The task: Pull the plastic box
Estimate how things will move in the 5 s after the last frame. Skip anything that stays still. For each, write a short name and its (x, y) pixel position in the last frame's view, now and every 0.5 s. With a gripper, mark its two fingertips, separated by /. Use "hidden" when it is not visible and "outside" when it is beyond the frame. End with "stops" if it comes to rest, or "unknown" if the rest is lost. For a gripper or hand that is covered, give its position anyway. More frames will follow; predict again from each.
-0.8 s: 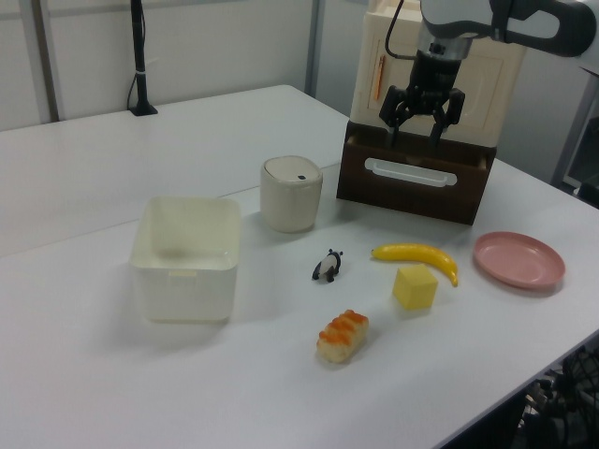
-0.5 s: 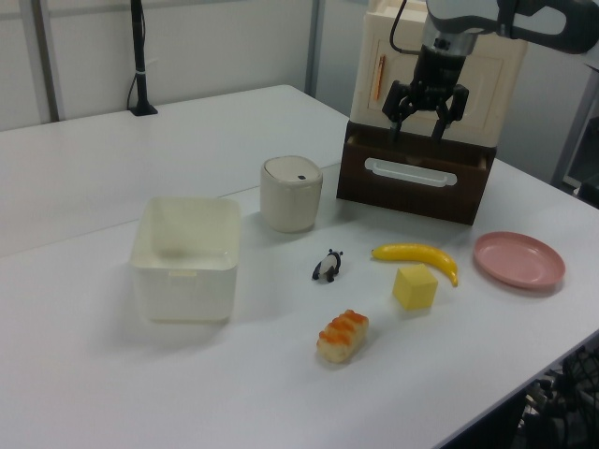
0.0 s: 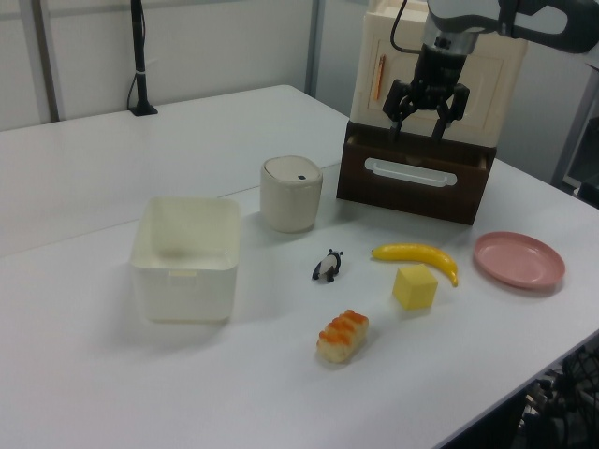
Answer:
white plastic box: (186, 259) (186, 259) (186, 259) (186, 259) (186, 259) (186, 259) (186, 259) (186, 259) (186, 259) (192, 260) (218, 261)
gripper: (435, 140)/(394, 140) (435, 140)/(394, 140) (425, 143)/(388, 145) (364, 142)/(342, 156) (276, 150)/(260, 171) (244, 166)/(232, 191) (221, 200)/(213, 228) (217, 217)/(211, 246) (226, 221)/(222, 252) (233, 232)/(231, 263) (260, 233)/(261, 264)

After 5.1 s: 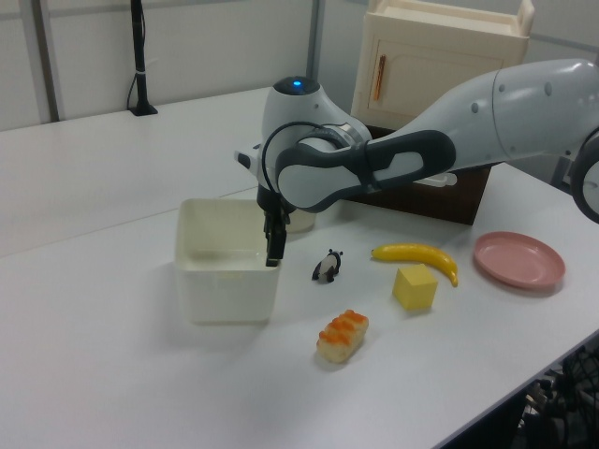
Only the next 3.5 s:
white plastic box: (226, 261) (260, 262) (272, 263) stops
gripper: (269, 233)/(271, 264) (301, 233)/(306, 264) (314, 213)/(311, 244) (370, 163)/(348, 186) (408, 153)/(374, 169) (434, 146)/(396, 157) (433, 145)/(392, 152) (432, 145)/(391, 152)

